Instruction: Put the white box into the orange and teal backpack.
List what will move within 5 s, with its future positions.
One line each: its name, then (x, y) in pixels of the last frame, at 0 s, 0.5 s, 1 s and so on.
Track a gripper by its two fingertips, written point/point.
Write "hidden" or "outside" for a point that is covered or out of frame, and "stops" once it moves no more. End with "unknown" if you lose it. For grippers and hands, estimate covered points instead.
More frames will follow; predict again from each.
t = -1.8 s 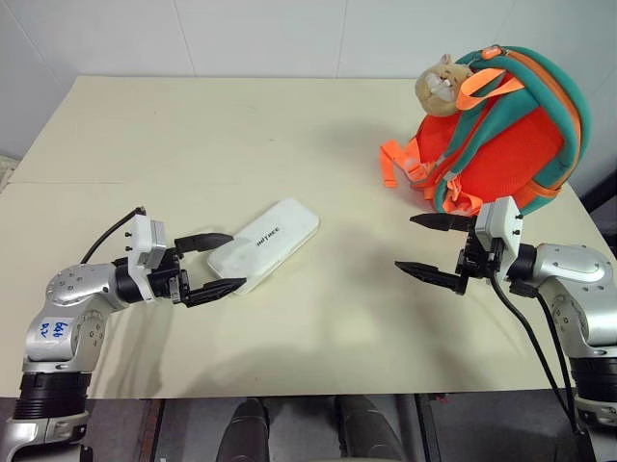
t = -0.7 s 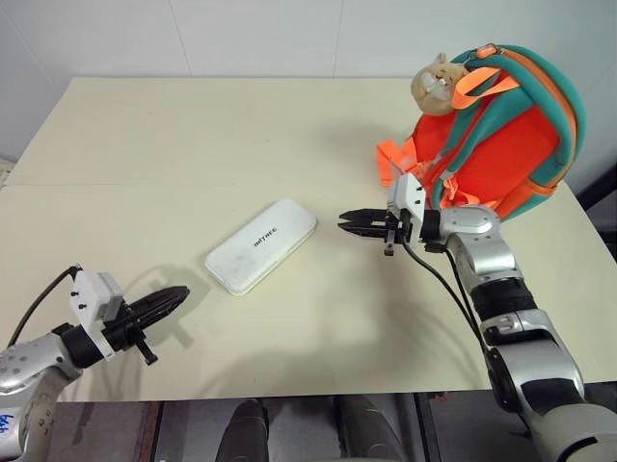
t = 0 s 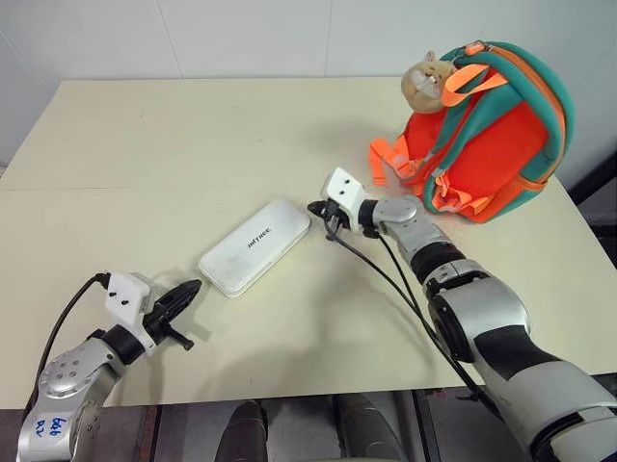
white box: (255, 247) (255, 251) (269, 264) (286, 277) (295, 285) (298, 290) stops
orange and teal backpack: (487, 134) (483, 132) (484, 133) (489, 134) (496, 136) (500, 138) (503, 138) stops
plush hamster zipper charm: (429, 85) (426, 84) (427, 85) (431, 86) (438, 87) (442, 88) (444, 88) (441, 86) (442, 85) (445, 84) (447, 84)
left gripper: (200, 280)/(202, 284) (204, 280)/(206, 284) (211, 280)/(213, 284) (221, 285)/(223, 289) (230, 289)/(231, 293) (232, 291)/(233, 295) (203, 278)/(212, 290) (203, 275)/(215, 285) (210, 285)/(221, 291) (217, 297)/(226, 298) (232, 293)/(243, 290)
right gripper: (308, 205)/(308, 208) (313, 222)/(312, 225) (331, 254)/(331, 258) (350, 278)/(350, 282) (360, 290)/(360, 294) (369, 300)/(369, 303) (401, 287)/(400, 303) (393, 259)/(390, 287) (384, 273)/(376, 297) (377, 297)/(364, 315) (369, 296)/(354, 312)

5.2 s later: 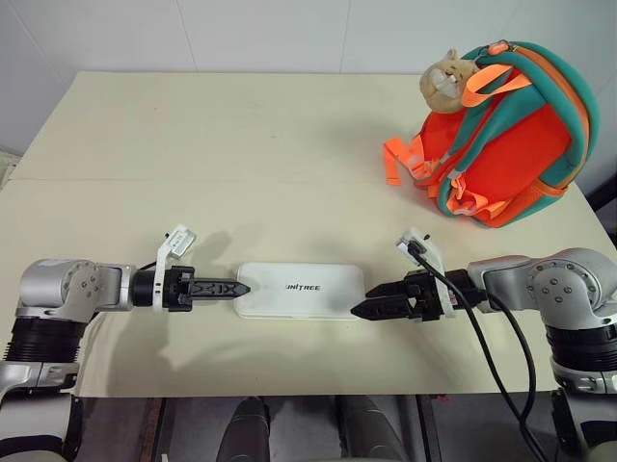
white box: (299, 292) (298, 288) (293, 288) (285, 284) (274, 268) (269, 269) (255, 268) (206, 253) (177, 236) (174, 201) (218, 176)
orange and teal backpack: (507, 135) (507, 135) (507, 135) (505, 135) (505, 135) (504, 133) (485, 130) (425, 140) (377, 201) (367, 216) (376, 217)
plush hamster zipper charm: (448, 84) (448, 84) (448, 84) (445, 84) (445, 84) (445, 82) (424, 80) (353, 96) (310, 195) (296, 215) (300, 209)
left gripper: (239, 293)/(251, 290) (252, 290)/(265, 284) (257, 290)/(270, 286) (257, 290)/(267, 287) (248, 280)/(257, 276) (244, 282)/(253, 278) (232, 281)/(241, 278) (188, 269)/(196, 265) (163, 255)/(169, 251) (159, 229)/(165, 224) (201, 204)/(209, 201)
right gripper: (364, 295)/(350, 311) (362, 294)/(346, 310) (359, 292)/(345, 314) (383, 283)/(368, 308) (443, 216)/(417, 235) (465, 145)/(439, 151) (431, 141)/(418, 141) (353, 157)/(342, 150) (353, 257)/(345, 258) (345, 279)/(338, 282) (342, 281)/(335, 284)

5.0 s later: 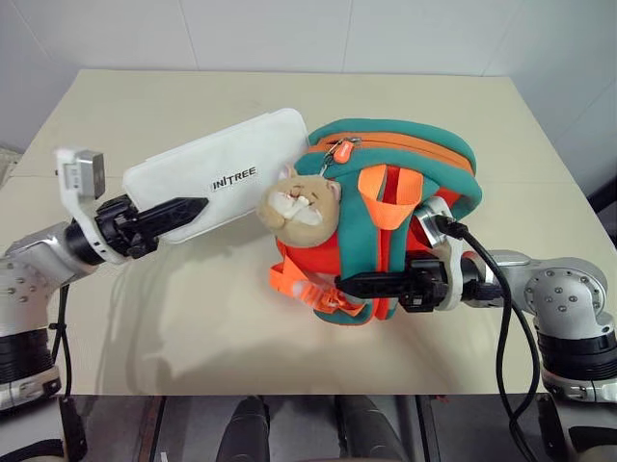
white box: (218, 176) (240, 184) (247, 186) (324, 186) hidden hidden hidden hidden hidden hidden hidden
plush hamster zipper charm: (300, 209) (300, 206) (297, 210) (291, 212) (292, 199) (276, 208) (286, 208) (313, 224) (305, 219) (287, 205) (271, 189)
left gripper: (201, 204)/(209, 201) (218, 193)/(226, 206) (225, 186)/(229, 205) (301, 191)/(296, 210) (344, 189)/(337, 211) (314, 174)/(297, 216) (264, 161)/(252, 208) (307, 182)/(285, 240) (281, 179)/(263, 234) (273, 174)/(264, 217) (264, 167)/(268, 193)
right gripper: (342, 281)/(335, 284) (340, 283)/(333, 287) (338, 285)/(331, 289) (335, 287)/(328, 291) (330, 283)/(322, 286) (330, 283)/(322, 286) (332, 283)/(324, 287) (330, 283)/(322, 286) stops

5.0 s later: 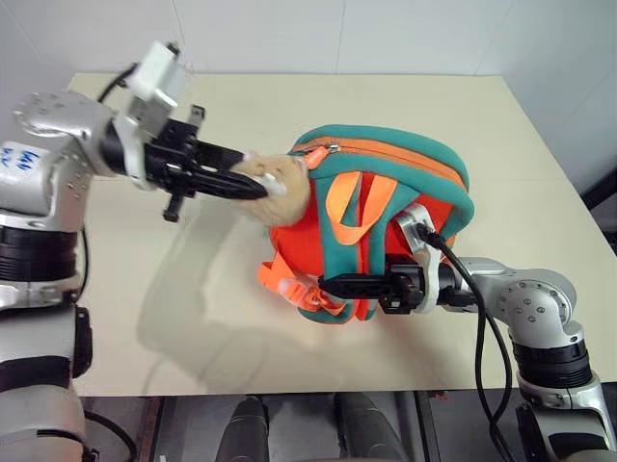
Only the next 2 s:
orange and teal backpack: (367, 219) (347, 216) (359, 209) (366, 209) (368, 209)
plush hamster zipper charm: (271, 189) (220, 234) (241, 232) (249, 228) (248, 233)
left gripper: (264, 167)/(268, 193) (215, 218)/(221, 235) (232, 217)/(242, 235) (212, 223)/(220, 260) (201, 229)/(210, 273)
right gripper: (326, 282)/(318, 285) (321, 281)/(313, 284) (320, 270)/(312, 271) (379, 246)/(369, 278) (427, 236)/(414, 279)

